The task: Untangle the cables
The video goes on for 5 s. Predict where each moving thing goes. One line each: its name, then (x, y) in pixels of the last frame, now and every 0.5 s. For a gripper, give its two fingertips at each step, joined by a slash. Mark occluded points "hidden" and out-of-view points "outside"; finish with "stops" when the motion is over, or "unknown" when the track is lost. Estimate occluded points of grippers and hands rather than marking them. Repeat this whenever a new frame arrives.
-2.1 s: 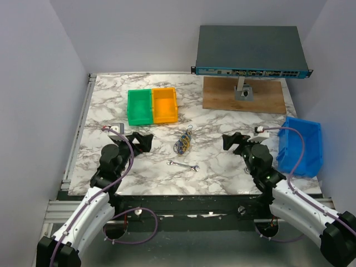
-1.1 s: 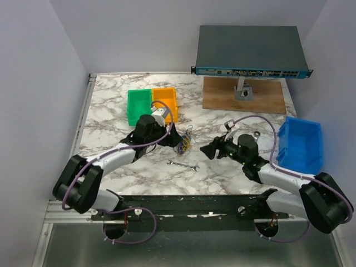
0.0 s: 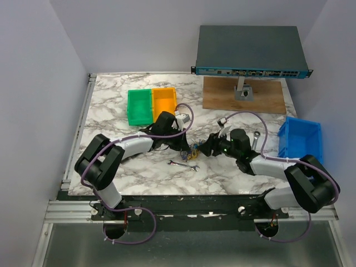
tangled cable bundle: (191, 151) (188, 150) (180, 144) (172, 143) (166, 142) (161, 140) (156, 141) (163, 143) (168, 144) (170, 146) (170, 146)
yellow cable: (193, 153) (191, 152) (187, 145) (191, 144) (194, 142) (194, 139) (192, 139) (194, 140) (193, 143) (190, 151) (188, 150)
blue cable: (192, 149) (189, 148) (183, 142) (183, 142) (186, 141) (187, 141) (190, 142) (189, 140) (183, 141) stops
robot's left gripper: (190, 149)/(190, 149) (189, 148)/(189, 148) (171, 141)/(171, 141) (164, 138)/(164, 138) (145, 137)/(145, 137) (132, 138)/(132, 138) (139, 136)/(140, 136) (156, 134)/(168, 137) (176, 138)/(185, 146) (187, 142)/(187, 142) (186, 141)/(186, 141)
robot's right gripper: (197, 147)/(203, 145) (196, 147)/(196, 147) (219, 138)/(219, 138) (234, 136)/(234, 136) (248, 138)/(248, 138) (257, 143)/(258, 143) (242, 135)/(243, 135) (217, 133)/(217, 133) (201, 139)/(201, 139) (196, 143)/(202, 138) (193, 149)/(201, 141)

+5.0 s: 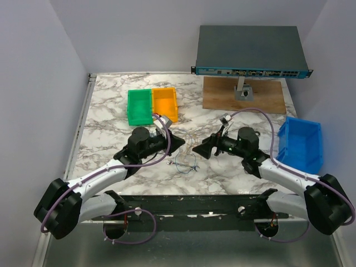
tangled cable bundle: (170, 146) (169, 146) (169, 146) (169, 145) (169, 144) (169, 143) (166, 141) (159, 140) (162, 141) stops
yellow cable: (188, 150) (188, 149) (188, 148) (191, 147) (194, 145) (198, 134) (216, 110) (255, 106) (227, 128) (204, 146) (197, 149)
blue cable: (182, 144) (182, 144) (182, 144) (182, 142) (182, 139) (183, 137) (186, 130) (186, 126) (184, 132) (183, 137) (184, 136)
robot's left gripper: (185, 141)/(185, 141) (186, 143)/(186, 143) (185, 141)/(186, 142) (178, 137)/(183, 140) (177, 140)/(185, 144) (184, 141)/(191, 146) (178, 142)/(182, 143) (162, 143)/(162, 143) (154, 138)/(155, 138) (164, 139)/(171, 140) (163, 141)/(172, 141)
robot's right gripper: (193, 149)/(202, 141) (181, 150)/(189, 141) (186, 143)/(186, 143) (189, 141)/(189, 141) (191, 133)/(191, 133) (193, 127)/(193, 127) (218, 99)/(218, 99) (271, 99)/(271, 99) (264, 115)/(264, 115) (227, 135)/(247, 142) (217, 152)/(235, 158)

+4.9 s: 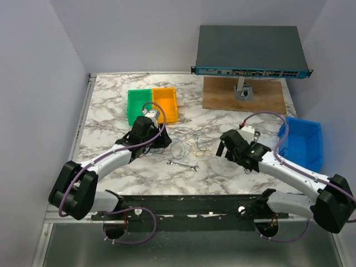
tangled cable bundle: (164, 142) (164, 142) (165, 143) (165, 144) (165, 144) (165, 144) (162, 142) (155, 140) stops
yellow cable: (197, 149) (195, 149) (205, 152) (214, 156) (222, 159) (229, 159) (236, 152) (251, 143) (257, 130) (270, 95) (281, 112)
blue cable: (185, 136) (184, 135) (184, 135) (184, 135) (184, 135) (184, 135) (186, 133) (175, 135) (167, 132) stops
robot's left gripper: (163, 140)/(172, 141) (163, 141)/(172, 142) (164, 141)/(172, 141) (167, 143)/(176, 143) (168, 144)/(175, 144) (169, 145)/(174, 145) (163, 143)/(163, 143) (138, 139)/(138, 139) (138, 139)/(138, 139) (148, 137)/(148, 137) (151, 139)/(151, 139)
robot's right gripper: (221, 150)/(239, 156) (209, 147)/(226, 154) (229, 143)/(247, 152) (220, 148)/(239, 154) (200, 149)/(218, 147) (211, 154)/(211, 154) (234, 139)/(234, 139) (265, 138)/(265, 138) (259, 127)/(259, 127) (292, 88)/(293, 88) (326, 99)/(327, 100)

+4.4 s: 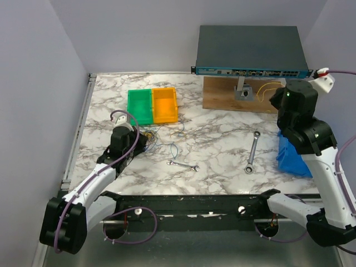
tangled cable bundle: (152, 140) (153, 140) (153, 140) (154, 141) (154, 141) (154, 141) (151, 140) (155, 128) (157, 141) (156, 147) (155, 150)
yellow cable: (268, 92) (278, 109) (289, 126) (297, 139) stops
blue cable: (167, 132) (167, 132) (167, 132) (167, 132) (167, 132) (167, 132) (175, 135) (184, 133) (189, 140) (184, 142) (177, 142)
robot's left gripper: (147, 137)/(147, 137) (150, 139)/(150, 139) (151, 139)/(151, 139) (155, 138)/(155, 138) (156, 138)/(156, 138) (154, 137)/(154, 137) (148, 135)/(148, 135) (125, 123)/(125, 123) (98, 124)/(98, 124) (123, 127)/(128, 125) (139, 140)/(157, 137)
robot's right gripper: (281, 90)/(281, 90) (320, 98)/(320, 99) (332, 105)/(333, 108) (306, 104)/(315, 121) (207, 128)/(219, 128) (172, 154)/(184, 150) (193, 143)/(194, 143) (231, 145)/(231, 145) (250, 142)/(250, 143) (214, 142)/(228, 142) (186, 150)/(199, 146)

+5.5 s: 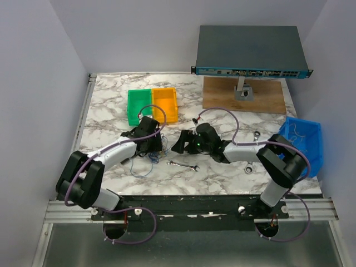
tangled cable bundle: (154, 151) (154, 149) (156, 144) (152, 142) (143, 145) (138, 145) (140, 142) stops
blue cable: (170, 143) (164, 140) (166, 137) (181, 133) (201, 132) (200, 132) (181, 134) (179, 142) (177, 149) stops
robot's left gripper: (147, 149)/(159, 148) (157, 145)/(157, 145) (159, 138)/(159, 138) (152, 136)/(152, 136) (133, 139)/(133, 139) (136, 137)/(136, 137) (137, 137)/(137, 137) stops
robot's right gripper: (172, 149)/(184, 149) (165, 141)/(175, 142) (174, 138)/(174, 138) (196, 132)/(196, 132) (239, 127)/(239, 127) (206, 133)/(206, 133) (197, 125)/(197, 125) (199, 147)/(200, 147) (176, 149)/(193, 144) (173, 155)/(189, 148) (182, 152)/(182, 152)

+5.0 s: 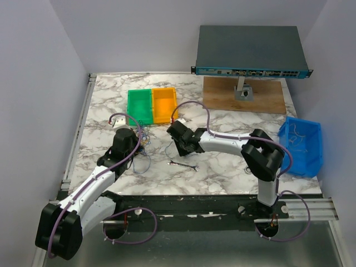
tangled cable bundle: (141, 143) (139, 144) (134, 143) (132, 142) (132, 142) (132, 142) (132, 142) (135, 141) (142, 140) (145, 140) (147, 141)
blue cable: (177, 150) hidden hidden hidden hidden hidden (188, 123) (188, 123) (188, 123) (187, 120) (181, 106)
green bin: (140, 107) (140, 107) (140, 107) (140, 107) (144, 109) (156, 116) (162, 121) (162, 121) (162, 121) (162, 120) (158, 112)
orange bin: (165, 105) (165, 105) (165, 105) (165, 105) (169, 106) (181, 114) (188, 120) (188, 120) (188, 120) (187, 117) (181, 105)
robot's left gripper: (139, 139)/(139, 139) (138, 139)/(138, 139) (130, 138)/(130, 138) (127, 140)/(127, 140) (128, 141)/(128, 141) (128, 140)/(128, 140) (129, 140)/(129, 140) (130, 140)/(130, 140) (141, 137)/(141, 137) (143, 138)/(143, 138) (145, 139)/(145, 139)
robot's right gripper: (182, 152)/(182, 152) (169, 116)/(169, 116) (176, 104)/(176, 104) (167, 99)/(167, 98) (167, 108)/(167, 108) (191, 126)/(191, 126) (186, 116)/(187, 115) (179, 111)/(190, 111) (184, 126)/(197, 124) (179, 142)/(190, 139) (160, 122)/(170, 121)

